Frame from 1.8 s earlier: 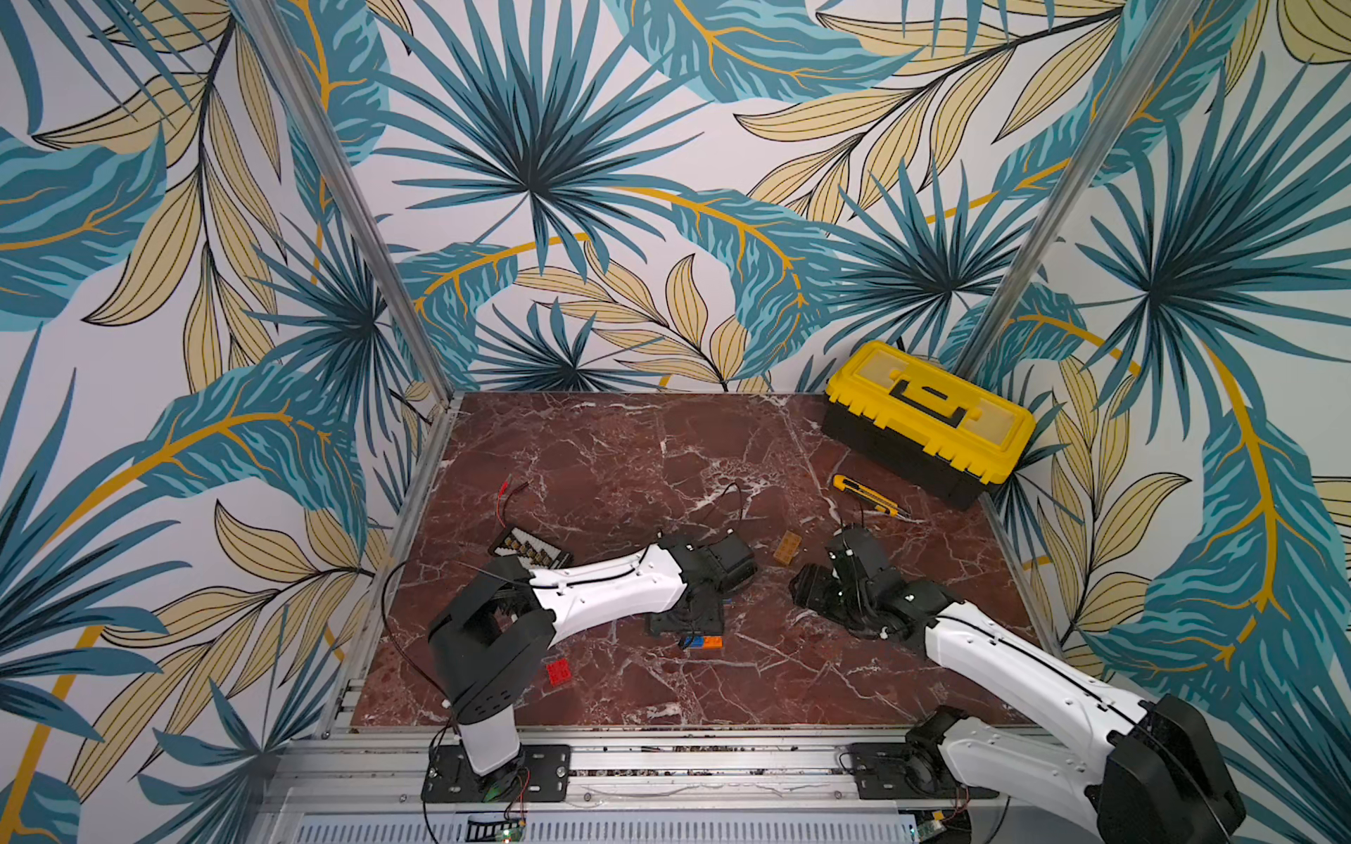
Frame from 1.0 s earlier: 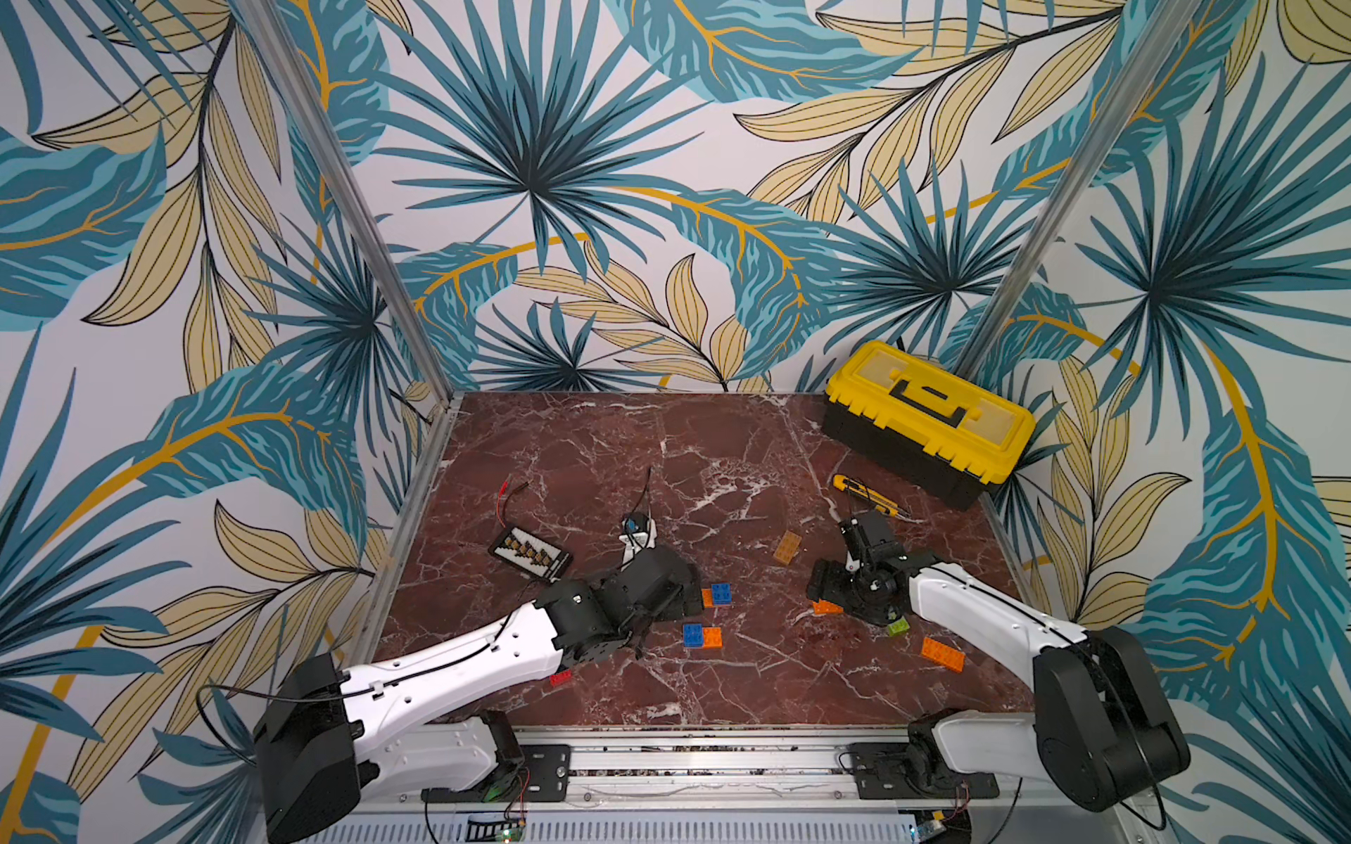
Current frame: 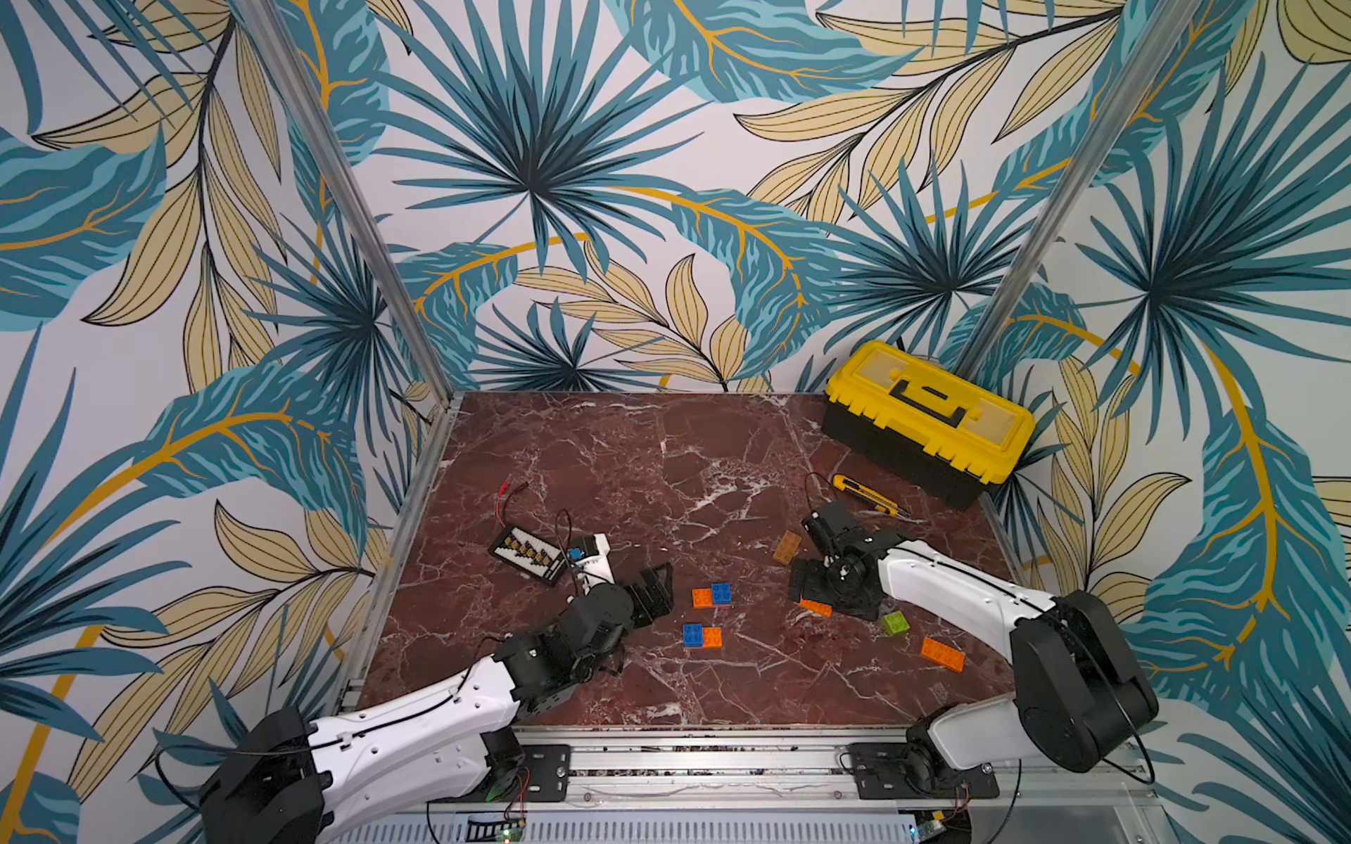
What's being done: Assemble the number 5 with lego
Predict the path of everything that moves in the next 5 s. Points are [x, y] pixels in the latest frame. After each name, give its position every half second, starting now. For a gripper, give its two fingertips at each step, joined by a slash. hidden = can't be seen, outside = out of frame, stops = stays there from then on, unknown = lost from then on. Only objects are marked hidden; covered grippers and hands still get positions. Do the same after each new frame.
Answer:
left gripper: [671, 593]/[667, 565] [686, 597]/[684, 572] [686, 604]/[682, 579] [688, 604]/[683, 579] [686, 605]/[682, 580] [682, 608]/[678, 582] [665, 620]/[661, 597] [656, 625]/[650, 601] stops
right gripper: [800, 603]/[800, 580] [794, 601]/[796, 580] [794, 603]/[796, 584] [794, 603]/[796, 584] [795, 607]/[797, 588] [783, 606]/[785, 587] [722, 618]/[722, 599] [699, 629]/[699, 610] [693, 634]/[693, 615] stops

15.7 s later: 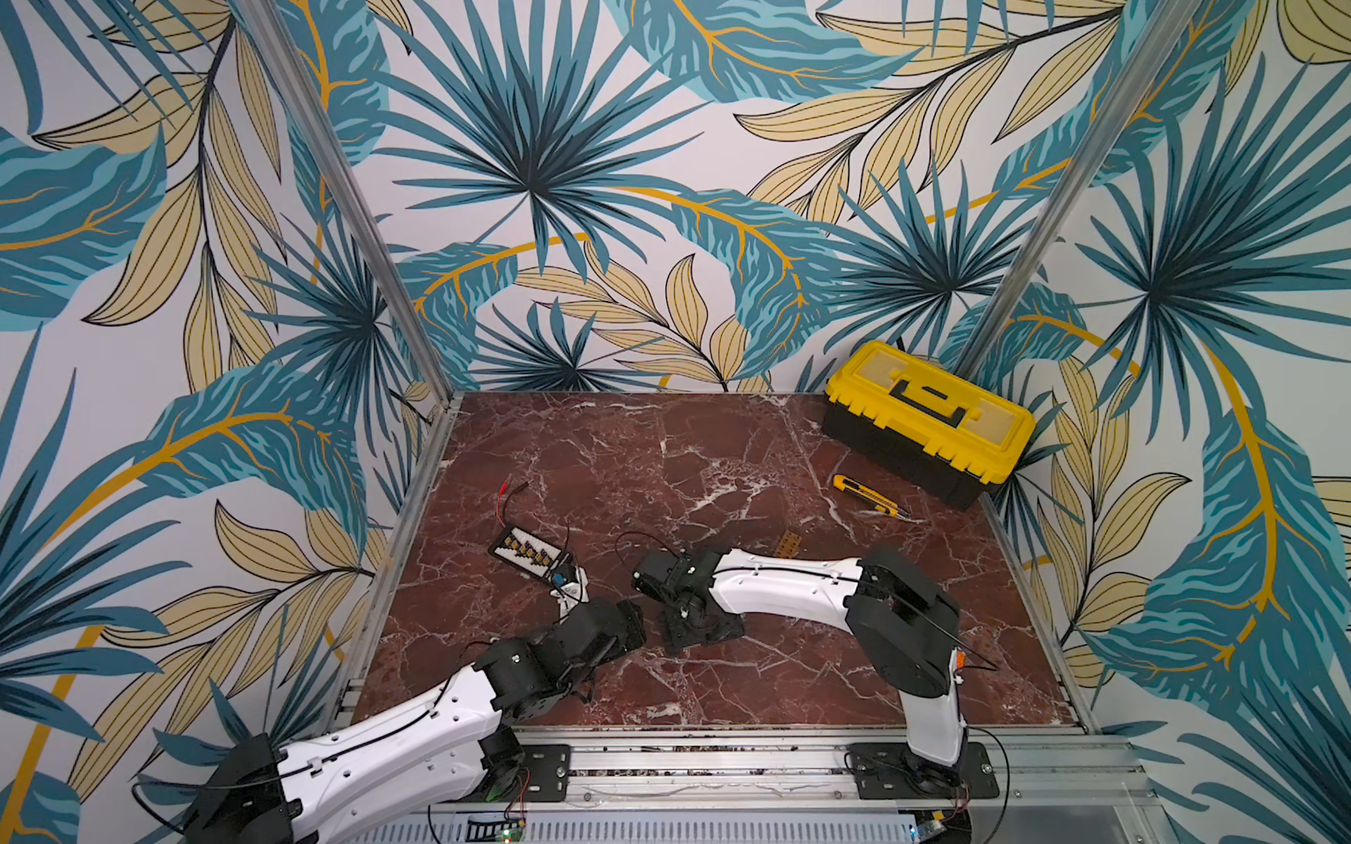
left gripper: [644, 629]/[638, 606] [644, 629]/[638, 606] [644, 629]/[638, 606] [644, 629]/[638, 606] [644, 630]/[638, 607] [644, 631]/[638, 608] [651, 620]/[644, 597] [661, 604]/[653, 581] [665, 598]/[658, 576] stops
right gripper: [682, 644]/[682, 625] [682, 644]/[682, 625] [682, 644]/[682, 625] [682, 643]/[682, 624] [682, 642]/[682, 623] [690, 633]/[690, 614] [701, 611]/[701, 592] [703, 593]/[703, 574] stops

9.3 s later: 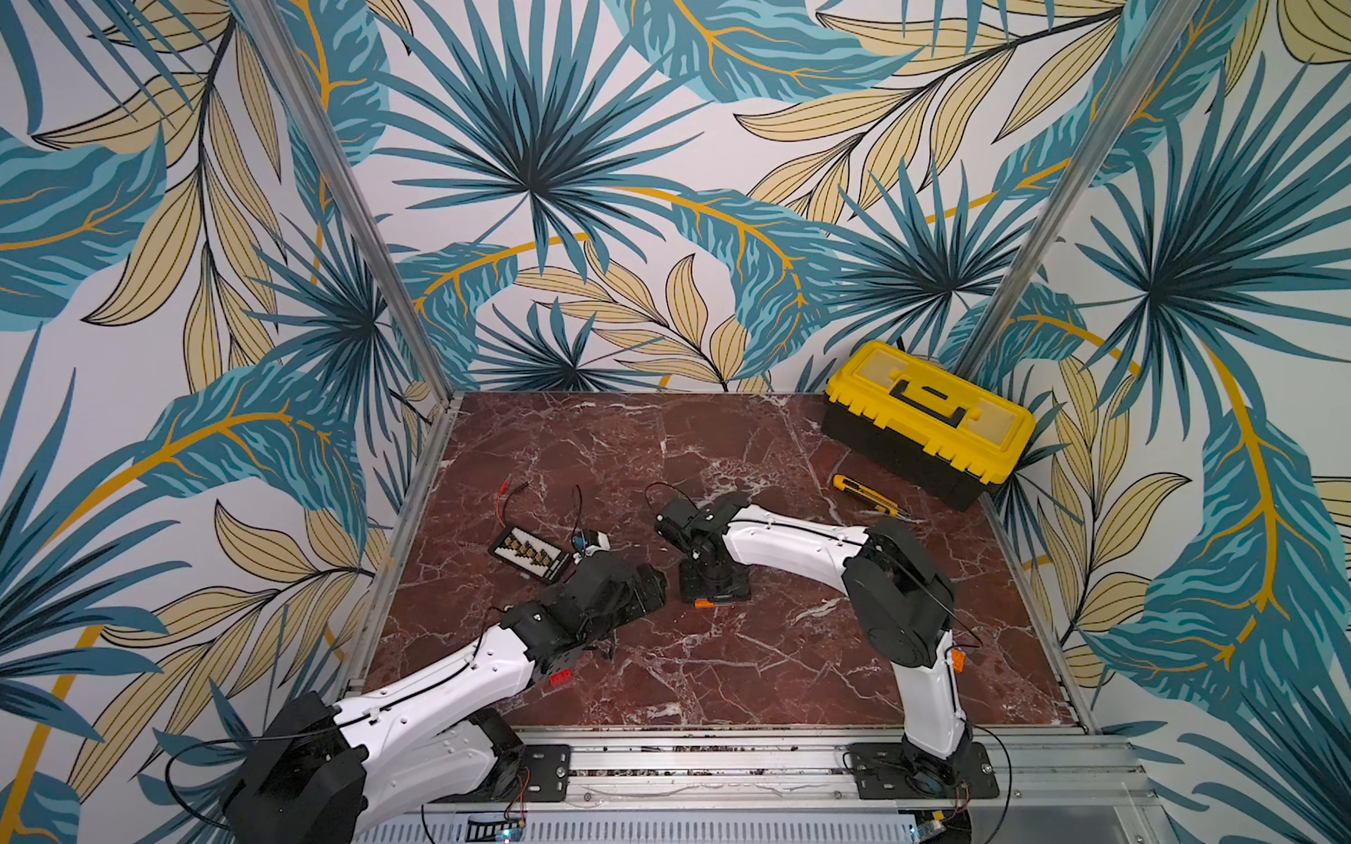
left gripper: [665, 595]/[659, 574] [665, 595]/[659, 574] [665, 595]/[659, 574] [665, 595]/[659, 574] [674, 597]/[669, 575] [698, 597]/[696, 576] [705, 595]/[705, 576] [696, 595]/[697, 574] [680, 594]/[683, 569] [666, 593]/[671, 566] [663, 594]/[666, 569]
right gripper: [697, 597]/[697, 578] [697, 593]/[697, 574] [698, 591]/[698, 572] [699, 592]/[699, 572] [714, 585]/[713, 561] [746, 582]/[749, 555] [750, 584]/[759, 557] [744, 586]/[750, 561] [741, 596]/[737, 578] [736, 603]/[723, 591] [727, 603]/[711, 592]

